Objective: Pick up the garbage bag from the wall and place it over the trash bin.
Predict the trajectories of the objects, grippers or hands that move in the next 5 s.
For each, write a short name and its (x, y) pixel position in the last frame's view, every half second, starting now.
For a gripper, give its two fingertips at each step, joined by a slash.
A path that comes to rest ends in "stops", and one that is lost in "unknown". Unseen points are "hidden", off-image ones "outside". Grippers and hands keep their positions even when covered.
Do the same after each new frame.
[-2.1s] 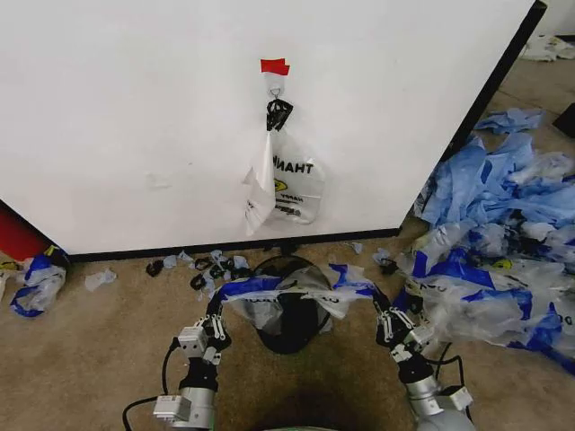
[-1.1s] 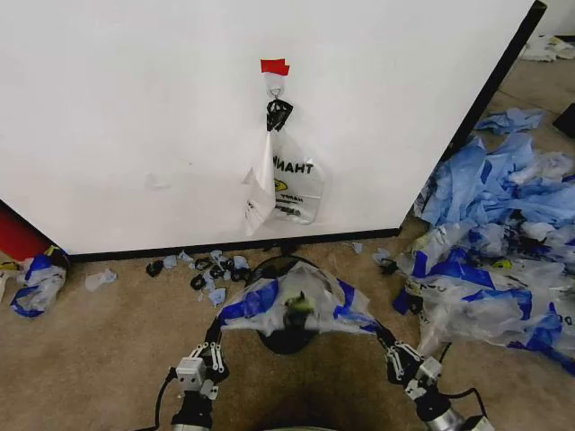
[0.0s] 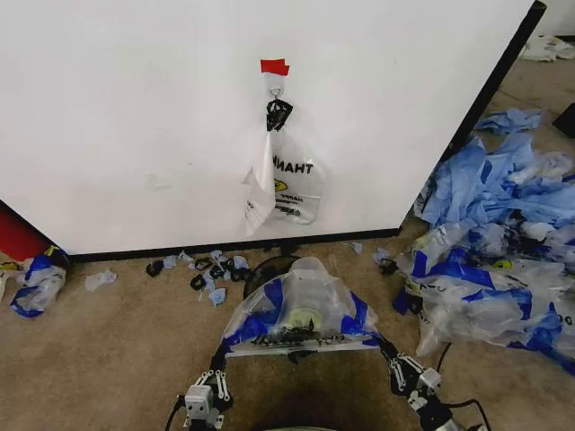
robot's left gripper: (222, 345)/(222, 345) (224, 343)/(224, 343) (219, 334)/(219, 334) (218, 332)/(218, 332) (215, 335)/(222, 335) (213, 337)/(221, 337) (197, 338)/(226, 337) (191, 340)/(229, 339) (193, 343)/(231, 342) (194, 343)/(231, 342) (198, 343)/(235, 343)
robot's right gripper: (380, 336)/(380, 336) (372, 323)/(372, 323) (368, 313)/(368, 313) (364, 311)/(364, 311) (363, 312)/(363, 312) (360, 314)/(360, 314) (368, 310)/(354, 317) (383, 311)/(356, 325) (380, 315)/(353, 331) (376, 316)/(350, 334) (374, 320)/(350, 342)

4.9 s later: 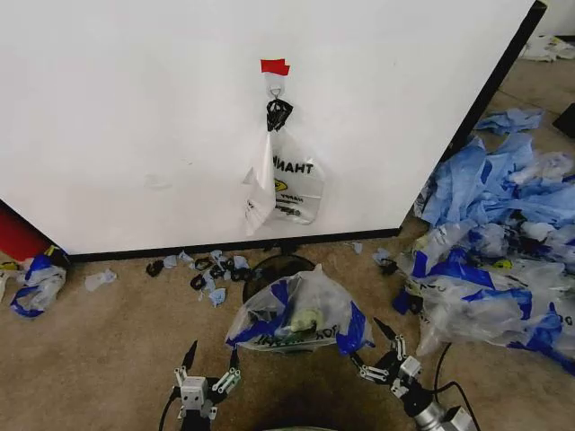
robot's left gripper: (197, 342)/(235, 343) (197, 349)/(235, 350) (194, 352)/(232, 353) (189, 347)/(231, 350) (186, 358)/(229, 362) (182, 340)/(228, 344) (183, 267)/(223, 274) (200, 256)/(230, 260) (221, 262)/(247, 263) (244, 266)/(267, 266) (249, 270)/(270, 271)
robot's right gripper: (373, 319)/(348, 341) (374, 320)/(349, 343) (373, 321)/(349, 344) (373, 324)/(351, 349) (372, 321)/(350, 345) (370, 319)/(349, 344) (366, 311)/(344, 335) (345, 294)/(322, 317) (348, 293)/(323, 315) (363, 285)/(337, 305) (370, 282)/(344, 302)

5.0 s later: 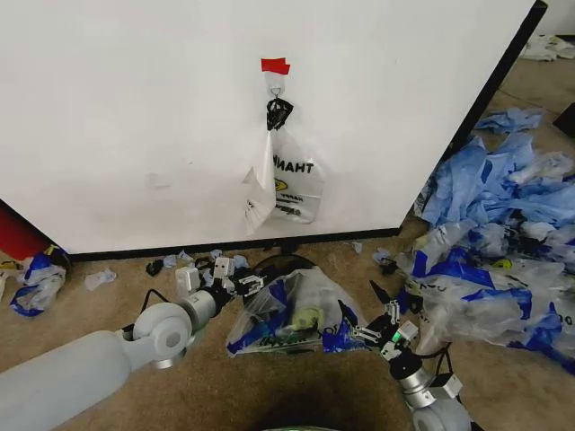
clear plastic bag with blue tape: (297, 316) (298, 316) (295, 311) (290, 304) (287, 297) (283, 290) (278, 288) (274, 287) (269, 286) (263, 286) (263, 286)
black mesh trash bin: (287, 304) (288, 303) (280, 298) (269, 295) (261, 295) (254, 295) (247, 297) (244, 294) (240, 293) stops
robot's left gripper: (249, 270)/(270, 271) (257, 270)/(263, 270) (253, 275)/(254, 275) (227, 276)/(228, 276) (230, 278)/(230, 277) (220, 276)/(221, 275) (213, 287)/(214, 286) (209, 286)/(210, 285) (203, 289)/(212, 283) (187, 290)/(214, 276) (161, 282)/(196, 266)
robot's right gripper: (370, 282)/(344, 302) (370, 282)/(344, 300) (369, 281)/(343, 299) (362, 277)/(336, 295) (361, 270)/(335, 288) (366, 260)/(340, 276) (367, 256)/(340, 272) (365, 258)/(338, 273) (366, 258)/(339, 274) (362, 258)/(336, 271) (343, 260)/(317, 267)

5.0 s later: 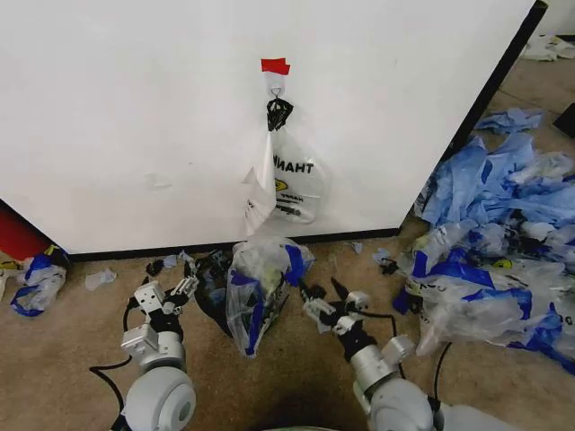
robot's left gripper: (161, 282)/(196, 266) (151, 281)/(187, 265) (158, 282)/(193, 267) (158, 281)/(192, 266) (160, 281)/(193, 266) (167, 280)/(199, 266) (168, 280)/(201, 267) (172, 280)/(204, 267) (171, 281)/(203, 267) (167, 274)/(200, 261) (188, 255)/(223, 247)
robot's right gripper: (343, 260)/(317, 267) (323, 294)/(293, 295) (322, 290)/(292, 290) (314, 284)/(283, 284) (314, 286)/(282, 285) (318, 295)/(287, 295) (306, 289)/(276, 289) (300, 289)/(274, 288) (288, 286)/(274, 286) (278, 287)/(277, 287) (282, 276)/(281, 276)

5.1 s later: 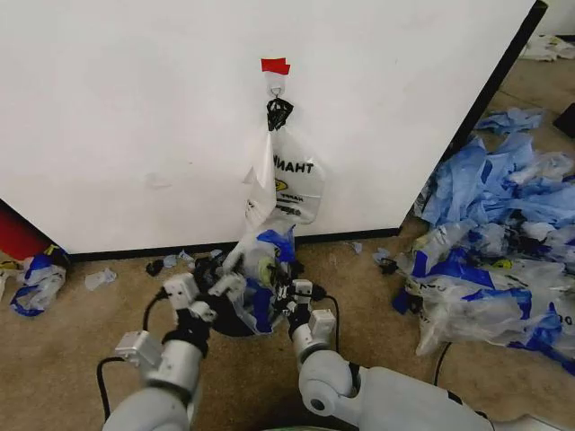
clear plastic bag with blue tape: (260, 275) (239, 268) (235, 264) (239, 260) (242, 256) (246, 252) (256, 245) (262, 239) (264, 243) (264, 250) (264, 257)
black mesh trash bin: (235, 291) (223, 286) (218, 282) (222, 277) (225, 273) (232, 267) (248, 256) (257, 245) (253, 240) (251, 245) (249, 252)
robot's left gripper: (210, 264)/(244, 257) (227, 290)/(257, 282) (219, 296)/(249, 288) (219, 297)/(248, 289) (226, 292)/(239, 288) (228, 287)/(228, 287) (220, 287)/(220, 287) (219, 296)/(219, 296) (226, 326)/(226, 326) (232, 336)/(232, 336) (217, 333)/(225, 331)
robot's right gripper: (281, 273)/(281, 273) (261, 264)/(260, 264) (259, 258)/(258, 258) (261, 257)/(261, 257) (263, 255)/(263, 255) (270, 249)/(270, 249) (290, 241)/(289, 241) (303, 227)/(302, 227) (300, 223)/(299, 223) (295, 229)/(294, 229) (293, 239)/(293, 238)

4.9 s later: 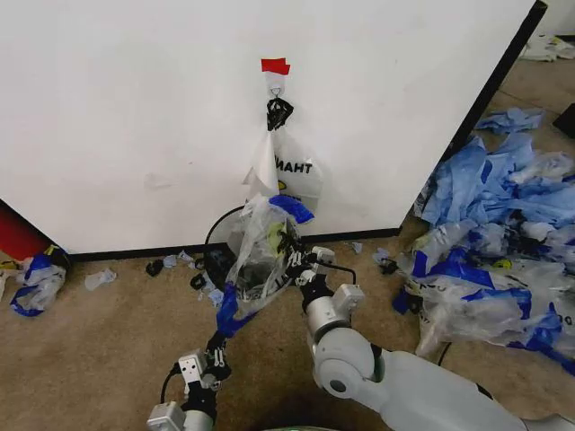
clear plastic bag with blue tape: (264, 256) (265, 260) (266, 259) (268, 255) (261, 274) (245, 291) (229, 298) (226, 297) (228, 301) (231, 298) (234, 295)
black mesh trash bin: (249, 251) (252, 257) (254, 255) (258, 249) (250, 267) (234, 285) (217, 294) (212, 295) (215, 294) (224, 292) (233, 291)
robot's left gripper: (220, 332)/(224, 331) (186, 336)/(213, 329) (171, 338)/(212, 329) (182, 364)/(221, 355) (177, 305)/(218, 300) (195, 296)/(232, 294) (200, 295)/(229, 293) (209, 297)/(217, 296) (206, 295)/(206, 295) (199, 290)/(199, 290) (192, 287)/(193, 287)
robot's right gripper: (293, 238)/(293, 238) (294, 242)/(294, 242) (296, 241)/(296, 241) (300, 231)/(300, 231) (291, 252)/(290, 252) (270, 260)/(270, 260) (255, 265)/(255, 265) (250, 265)/(250, 265) (255, 267)/(254, 267) (267, 268)/(267, 268) (275, 266)/(274, 266)

